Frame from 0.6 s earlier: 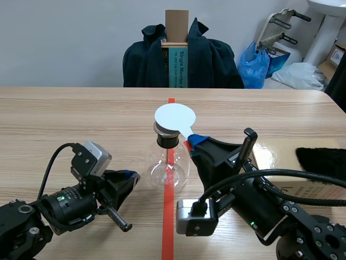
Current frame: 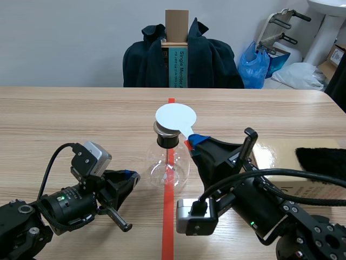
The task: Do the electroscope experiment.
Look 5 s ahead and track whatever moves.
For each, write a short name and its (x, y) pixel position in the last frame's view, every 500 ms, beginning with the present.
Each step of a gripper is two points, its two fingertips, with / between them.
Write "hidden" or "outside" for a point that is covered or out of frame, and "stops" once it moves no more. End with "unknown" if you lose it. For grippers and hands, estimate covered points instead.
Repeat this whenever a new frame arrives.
white round paddle with red-taped handle: (179, 122) (188, 119) (198, 116) (198, 115) (196, 116) (209, 113) (205, 115) (182, 121) (178, 123) (196, 114) (230, 93)
robot's right gripper: (192, 140)/(192, 139) (221, 128)/(221, 128) (215, 130)/(215, 129) (192, 140)/(193, 139) (194, 139)/(194, 139) (223, 128)/(223, 127) (216, 129)/(216, 129) (190, 141)/(190, 141) (188, 143)/(188, 142) (206, 132)/(206, 131) (237, 109)/(237, 108)

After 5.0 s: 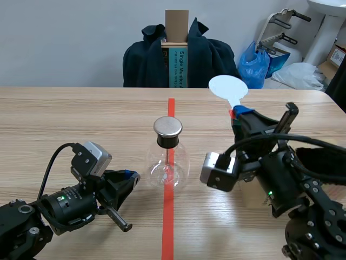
white round paddle with red-taped handle: (230, 93) (265, 71) (300, 49) (311, 105) (292, 148) (281, 166) (279, 170) stops
robot's left gripper: (137, 177)/(137, 177) (120, 174)/(130, 183) (67, 187)/(87, 239) (44, 182)/(61, 239) (40, 174)/(61, 227) (32, 158)/(61, 208) (31, 159)/(61, 208) (31, 159)/(61, 208) (31, 163)/(60, 212) stops
robot's right gripper: (237, 109)/(237, 108) outside (331, 6)/(332, 5) (325, 130)/(326, 129) (300, 178)/(300, 178) (293, 175)/(294, 175) (290, 189)/(290, 189) (288, 190)/(288, 189) (278, 207)/(304, 168) (286, 203)/(324, 165) (284, 216)/(345, 160)

